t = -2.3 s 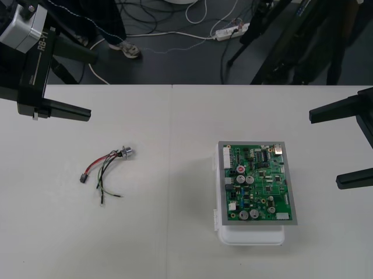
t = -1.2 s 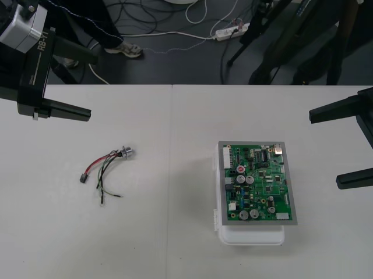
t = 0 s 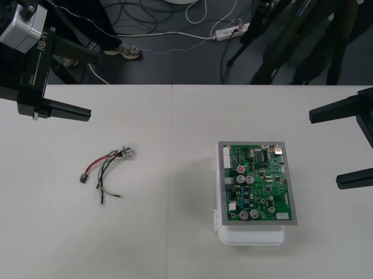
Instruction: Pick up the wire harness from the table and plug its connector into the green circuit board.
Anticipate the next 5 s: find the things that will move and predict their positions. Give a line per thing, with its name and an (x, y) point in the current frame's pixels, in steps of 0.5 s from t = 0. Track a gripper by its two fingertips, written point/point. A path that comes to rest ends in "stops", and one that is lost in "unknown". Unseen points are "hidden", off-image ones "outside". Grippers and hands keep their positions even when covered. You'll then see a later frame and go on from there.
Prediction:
robot's left gripper: (88, 116)/(96, 66) (88, 116)/(96, 66) (88, 116)/(96, 66) (88, 116)/(96, 66) (88, 116)/(96, 66) (88, 116)/(96, 66) (88, 116)/(96, 66) (88, 116)/(96, 66) (88, 117)/(96, 67) (89, 129)/(97, 81) (81, 144)/(97, 99)
robot's right gripper: (335, 176)/(311, 119) (335, 176)/(311, 119) (335, 176)/(311, 119) (335, 176)/(311, 119) (335, 176)/(311, 119) (329, 184)/(304, 127) (327, 182)/(302, 125) (335, 179)/(311, 122) (338, 188)/(318, 130) (339, 191)/(322, 132) (341, 168)/(323, 104)

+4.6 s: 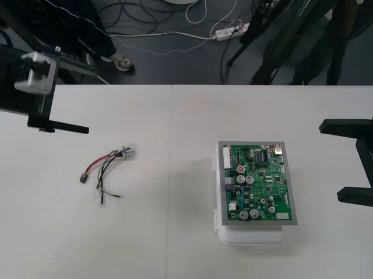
robot's left gripper: (86, 130)/(96, 80) (77, 152)/(97, 109) (77, 162)/(109, 143) (81, 147)/(110, 157) (92, 135)/(118, 151) (97, 134)/(121, 154) (104, 127)/(126, 147) (106, 134)/(127, 155) (109, 139)/(128, 160) (111, 145)/(129, 166) (109, 147)/(127, 168)
robot's right gripper: (339, 187)/(322, 127) (341, 161)/(322, 97) (330, 160)/(310, 96) (322, 163)/(302, 101) (317, 163)/(300, 102) (317, 163)/(300, 102) (317, 167)/(300, 107) stops

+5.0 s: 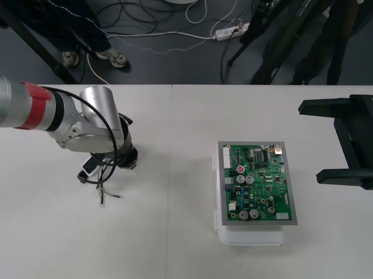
wire harness: (107, 171) (107, 171) (107, 172) (107, 168) (116, 160) (125, 151) (134, 141) (136, 122) (127, 91) (115, 58) (124, 43)
robot's left gripper: (109, 147)/(127, 168) (111, 146)/(129, 167) (117, 156)/(122, 162) (116, 151)/(121, 157) (120, 141)/(127, 145) (123, 128)/(131, 128) (121, 127)/(129, 122) (119, 112)/(127, 101) (96, 103)/(107, 88) (67, 100)/(82, 87) (88, 87)/(100, 78)
robot's right gripper: (318, 169)/(301, 109) (318, 169)/(301, 109) (318, 169)/(301, 109) (318, 169)/(301, 109) (319, 169)/(302, 109) (322, 170)/(304, 108) (322, 170)/(304, 108) (323, 170)/(304, 108) (329, 173)/(307, 107) (334, 167)/(307, 99) (334, 149)/(301, 84)

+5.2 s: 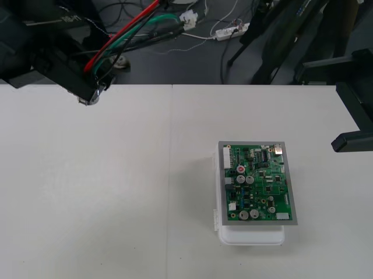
wire harness: (133, 42) (169, 113) (192, 136) (215, 158) (224, 158) (224, 157) (224, 156) (222, 156) (220, 155) (219, 149) (223, 132)
robot's left gripper: (94, 99)/(106, 91) (109, 169)/(124, 159) (139, 222)/(152, 213) (168, 235)/(179, 226) (179, 213)/(189, 207) (179, 213)/(188, 207) (179, 213)/(189, 207) (179, 213)/(189, 207) (178, 213)/(188, 207) (173, 215)/(192, 204) (149, 165)/(180, 147)
robot's right gripper: (334, 136)/(302, 73) (339, 102)/(307, 44) (335, 103)/(299, 43) (329, 129)/(275, 68) (329, 132)/(271, 66) (299, 133)/(249, 68) (285, 143)/(232, 77) (276, 130)/(240, 85) (260, 110)/(254, 102) stops

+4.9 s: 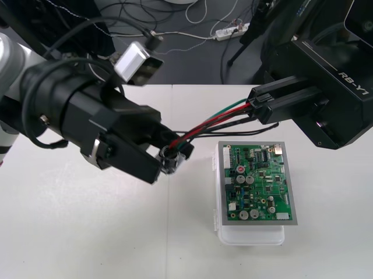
wire harness: (217, 128) (248, 148) (236, 145) (228, 143) (228, 148) (225, 136) (222, 137) (218, 138) stops
robot's left gripper: (156, 179)/(186, 160) (135, 139)/(159, 121) (146, 139)/(154, 104) (179, 135)/(168, 85) (210, 144)/(193, 92) (217, 151)/(198, 99) (225, 156)/(206, 101) (227, 156)/(209, 99) (216, 158)/(205, 102) (214, 152)/(206, 87) (218, 158)/(211, 92)
robot's right gripper: (260, 110)/(254, 102) (260, 110)/(254, 102) (259, 110)/(253, 102) (263, 123)/(257, 116) (246, 114)/(242, 107) (242, 111)/(240, 104) (233, 118)/(232, 112) (231, 116)/(230, 110) stops

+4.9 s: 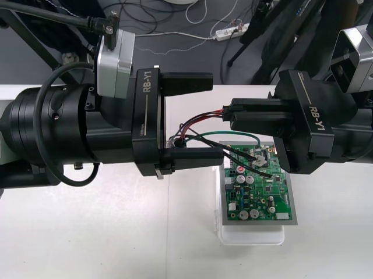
wire harness: (217, 139) (217, 139) (217, 139) (217, 139) (219, 142) (221, 142) (220, 142) (219, 141) (193, 134) (164, 142) (151, 159)
robot's left gripper: (217, 157)/(211, 91) (218, 148)/(213, 102) (218, 136)/(215, 111) (222, 138)/(219, 113) (225, 135)/(223, 117) (224, 126)/(223, 118) (224, 126)/(223, 118) (224, 126)/(223, 118) (196, 113)/(195, 107) (157, 130)/(158, 124) (139, 152)/(140, 147)
robot's right gripper: (231, 116)/(230, 109) (231, 116)/(231, 109) (231, 116)/(231, 109) (232, 116)/(231, 109) (232, 116)/(231, 109) (232, 116)/(231, 109) (233, 121)/(230, 105) (237, 148)/(227, 85) (251, 184)/(237, 122) (290, 214)/(270, 156) (303, 193)/(293, 144)

